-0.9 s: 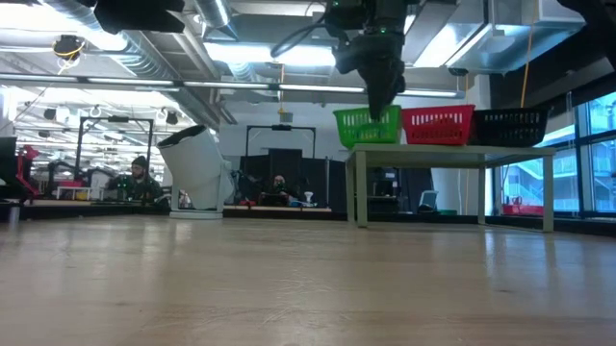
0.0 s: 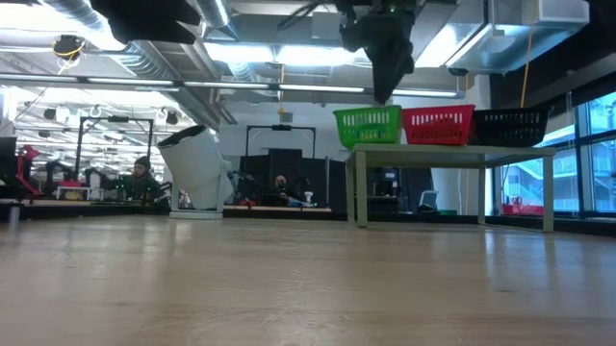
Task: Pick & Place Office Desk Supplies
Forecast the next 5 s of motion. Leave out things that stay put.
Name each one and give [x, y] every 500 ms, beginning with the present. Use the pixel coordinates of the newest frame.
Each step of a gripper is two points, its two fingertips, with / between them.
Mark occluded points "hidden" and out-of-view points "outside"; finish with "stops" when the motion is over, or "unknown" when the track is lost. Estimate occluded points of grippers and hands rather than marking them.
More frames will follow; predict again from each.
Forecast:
robot's left gripper: [196, 38]/[200, 20] [202, 13]/outside outside [168, 16]/outside [163, 19]/outside [161, 19]/outside [164, 48]/[151, 30] [157, 45]/[138, 30] [165, 96]/[166, 92] [155, 47]/[136, 37] [156, 39]/[142, 28]
robot's right gripper: [377, 99]/[381, 103] [373, 27]/[375, 30] outside outside outside [531, 36]/[531, 36] [544, 47]/[544, 47] [550, 47]/[550, 47] [523, 61]/[521, 62] [544, 50]/[541, 52] [544, 49]/[541, 51]

